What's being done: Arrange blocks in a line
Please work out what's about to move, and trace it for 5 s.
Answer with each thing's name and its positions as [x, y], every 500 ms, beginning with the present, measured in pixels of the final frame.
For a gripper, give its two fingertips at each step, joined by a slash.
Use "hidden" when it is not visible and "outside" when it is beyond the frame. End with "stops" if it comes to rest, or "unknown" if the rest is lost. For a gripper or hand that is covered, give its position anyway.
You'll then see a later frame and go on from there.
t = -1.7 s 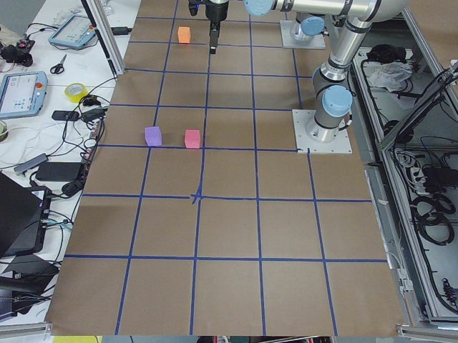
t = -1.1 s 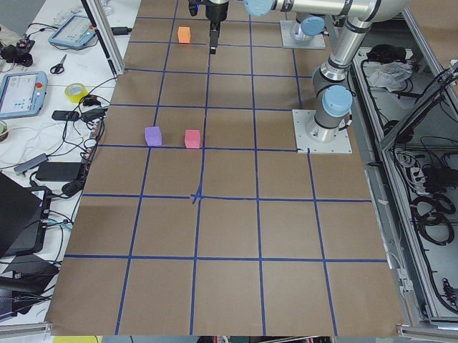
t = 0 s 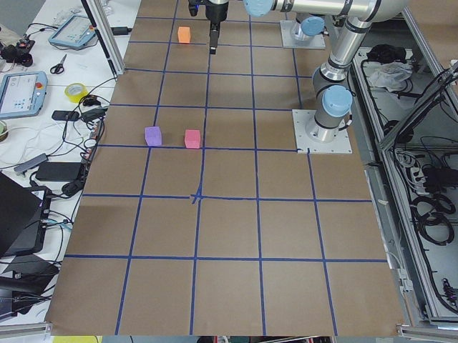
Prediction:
orange block: [184, 35] [184, 35] [184, 35] [184, 35] [184, 35] [184, 35] [182, 36] [180, 36] [179, 41] [180, 60] [180, 69]
robot's right gripper: outside outside outside outside [185, 20]/[187, 11] [184, 36]/[186, 26] [184, 41]/[186, 32] [183, 40]/[184, 34] [178, 46]/[179, 39] [181, 65]/[182, 58] [180, 77]/[182, 70]

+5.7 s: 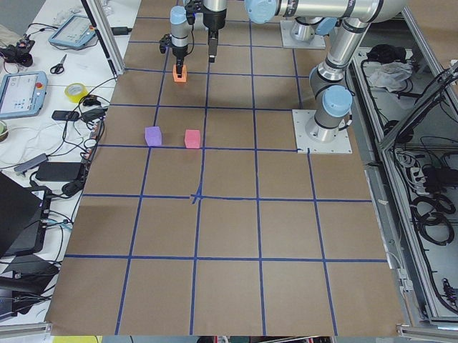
orange block: [180, 73] [180, 73] [180, 73] [180, 73] [180, 73] [180, 73] [179, 73] [176, 71] [174, 78] [172, 93] [170, 108]
robot's left gripper: [211, 63]/[211, 49] [210, 63]/[210, 49] [201, 57]/[202, 43] [189, 63]/[191, 50] [184, 69]/[184, 56] [179, 74]/[180, 61] [179, 80]/[179, 68] [178, 79]/[178, 71] [170, 74]/[170, 67] [165, 85]/[164, 77] [165, 107]/[165, 97]
robot's right gripper: [180, 79]/[181, 70] [180, 53]/[182, 42] [195, 9]/outside outside stops

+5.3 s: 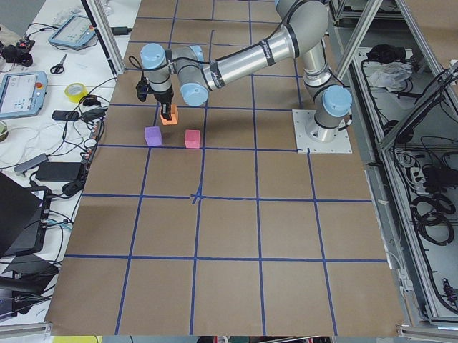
orange block: [170, 115] [170, 122] [171, 129] [172, 132] [173, 135] stops
robot's left gripper: [169, 119]/[170, 110] [171, 131]/[172, 121] [171, 133]/[172, 124] [172, 136]/[173, 127] [173, 140]/[174, 130] [174, 142]/[175, 132] [174, 144]/[175, 131] [173, 139]/[175, 123] [182, 106]/[186, 90] [201, 62]/[205, 48] [210, 44]/[213, 31]

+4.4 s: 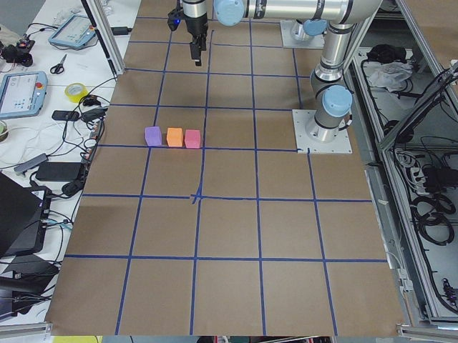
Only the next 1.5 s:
robot's left gripper: [199, 67]/[203, 53] [209, 45]/[212, 32] [208, 41]/[212, 28] [207, 41]/[210, 28]

